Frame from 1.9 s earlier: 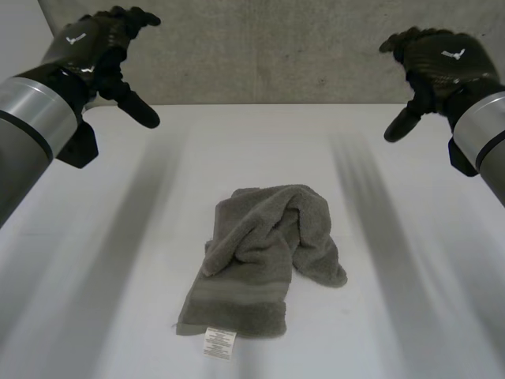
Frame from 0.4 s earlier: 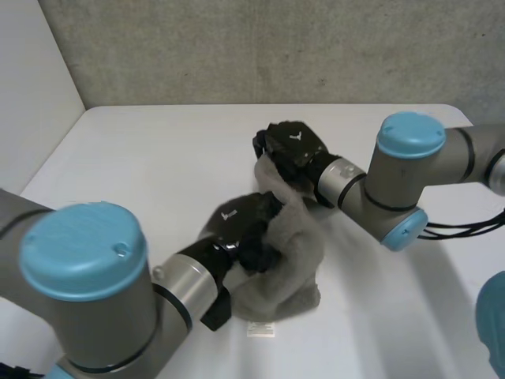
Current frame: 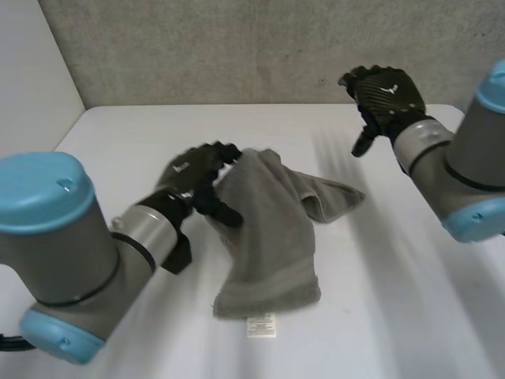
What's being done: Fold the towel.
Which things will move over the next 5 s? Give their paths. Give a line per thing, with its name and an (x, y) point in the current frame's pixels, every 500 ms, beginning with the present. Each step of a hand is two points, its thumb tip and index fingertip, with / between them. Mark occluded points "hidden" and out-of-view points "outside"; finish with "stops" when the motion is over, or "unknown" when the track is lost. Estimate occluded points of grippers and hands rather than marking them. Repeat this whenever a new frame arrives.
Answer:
gray towel: (274, 229) (270, 234) (277, 233) (307, 230) (336, 226) (368, 216) (257, 142) (240, 207) (243, 226) (243, 227) (244, 157)
left robot hand: (238, 221)/(240, 153) (211, 246)/(223, 182) (210, 244)/(226, 180) (241, 239)/(256, 185) (272, 234)/(287, 191) (289, 211)/(305, 173) (193, 92)/(213, 41) (193, 169)/(208, 113) (176, 227)/(198, 170) (176, 293)/(197, 243) outside
right robot hand: (356, 154)/(340, 83) (327, 295)/(300, 220) (313, 248)/(304, 219) (358, 232)/(346, 204) (403, 215)/(387, 189) (438, 186)/(421, 161) (414, 85)/(399, 52) (375, 168)/(364, 146) (370, 202)/(357, 179) (369, 211)/(355, 188) (397, 143)/(381, 119)

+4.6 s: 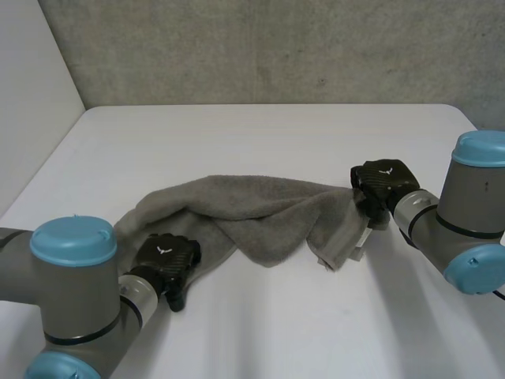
gray towel: (243, 227) (244, 139) (245, 51) (256, 221) (243, 46) (265, 183) (267, 209) (268, 210) (268, 210) (266, 202) (268, 206)
left robot hand: (178, 306)/(197, 259) outside outside (92, 85)/(98, 46) (73, 16)/(79, 0) (125, 157)/(135, 138) (128, 180)/(138, 163) (131, 184)/(141, 165) (133, 187)/(143, 168) stops
right robot hand: (368, 212)/(354, 189) (404, 126)/(388, 101) (439, 39)/(422, 13) (413, 144)/(384, 116) (422, 41)/(407, 6) (402, 179)/(378, 129) (391, 260)/(360, 203) (368, 288)/(340, 244) (364, 271)/(343, 243) (377, 236)/(360, 211) (370, 255)/(355, 228)

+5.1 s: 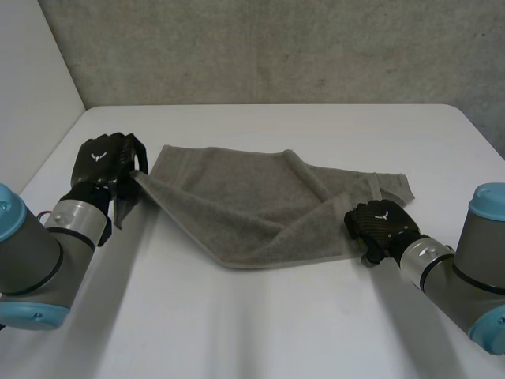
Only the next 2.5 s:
right robot hand: (367, 261)/(353, 235) (368, 258)/(353, 233) (368, 255)/(353, 231) (368, 251)/(353, 228) (367, 246)/(353, 224) (371, 235)/(356, 213)

